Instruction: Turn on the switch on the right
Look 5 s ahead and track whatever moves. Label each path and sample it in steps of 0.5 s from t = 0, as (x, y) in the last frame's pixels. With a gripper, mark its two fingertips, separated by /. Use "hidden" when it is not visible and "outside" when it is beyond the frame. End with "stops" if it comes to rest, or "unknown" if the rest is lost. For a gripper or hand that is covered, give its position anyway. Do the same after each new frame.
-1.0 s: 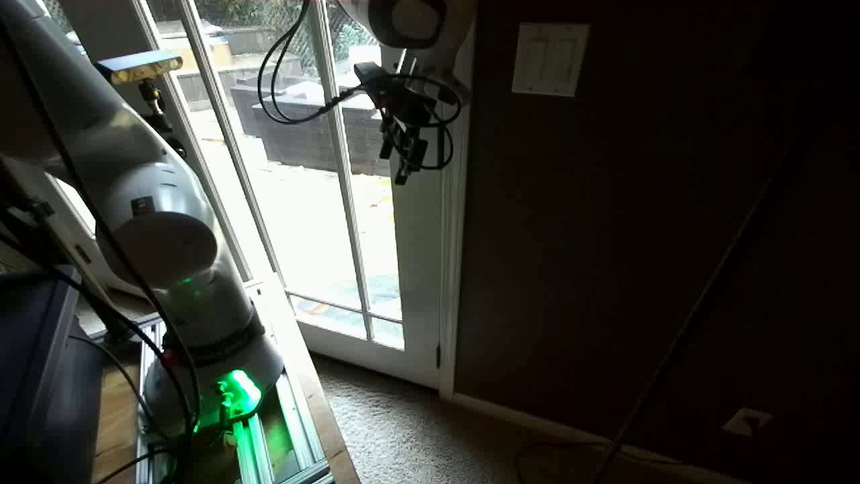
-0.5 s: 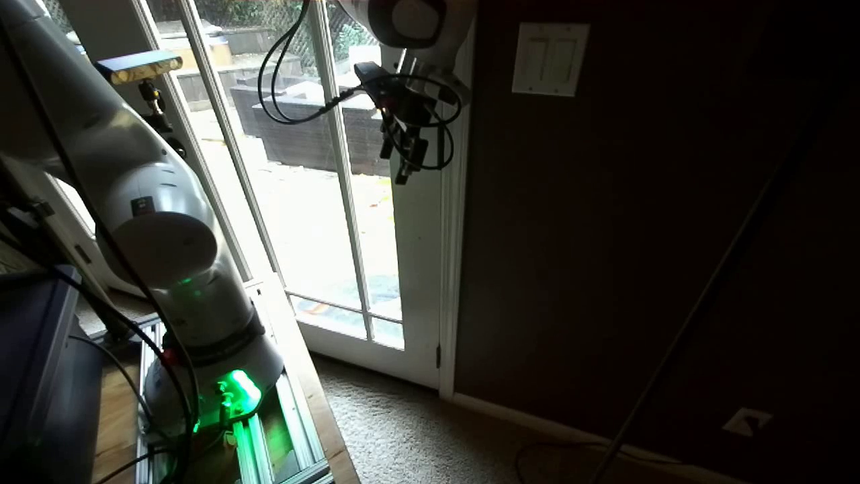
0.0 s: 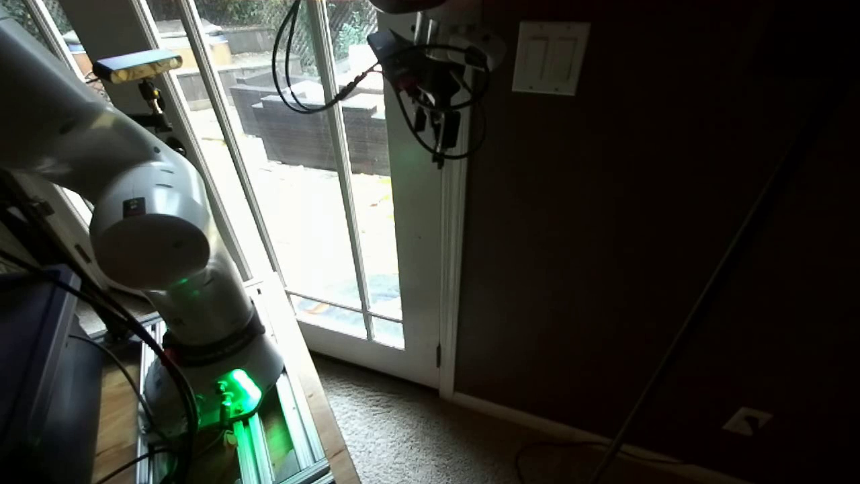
black robot gripper: (437, 161)/(418, 132) (481, 113)/(468, 91) (527, 91)/(518, 72) (551, 83)/(544, 67) (556, 82)/(549, 69) (559, 80)/(551, 69) (563, 78)/(554, 69) (564, 80)/(554, 76) (560, 85)/(550, 83) (549, 91)/(542, 86) (538, 85)/(531, 79)

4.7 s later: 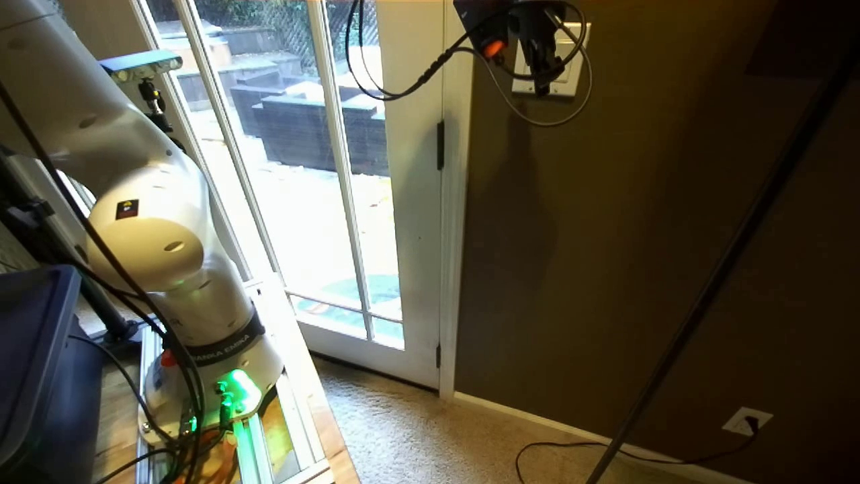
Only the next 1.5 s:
black robot gripper: (544, 94)/(537, 87) (532, 77)/(525, 72) (522, 68)/(507, 54) (514, 31)/(485, 22)

